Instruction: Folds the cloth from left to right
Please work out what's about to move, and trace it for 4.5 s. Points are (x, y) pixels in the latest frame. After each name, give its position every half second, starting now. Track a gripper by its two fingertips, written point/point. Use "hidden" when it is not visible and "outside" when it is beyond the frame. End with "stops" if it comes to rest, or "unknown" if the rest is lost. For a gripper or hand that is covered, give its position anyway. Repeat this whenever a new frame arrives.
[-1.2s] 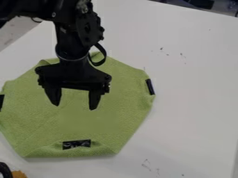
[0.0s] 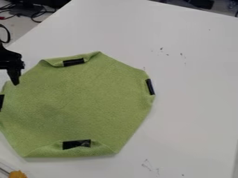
green cloth with black tape: (76, 107) (76, 107) (75, 106) (74, 105) (73, 103) (83, 103) (92, 103) (96, 103) (98, 104) (97, 105)
black robot gripper: (0, 83)/(16, 85) (0, 99)/(10, 102) (0, 115)/(9, 117) (0, 107)/(9, 110) (0, 93)/(10, 97) (34, 83)/(44, 86) (70, 83)/(79, 86) (89, 90)/(98, 93) (95, 95)/(112, 98) (89, 95)/(120, 100)

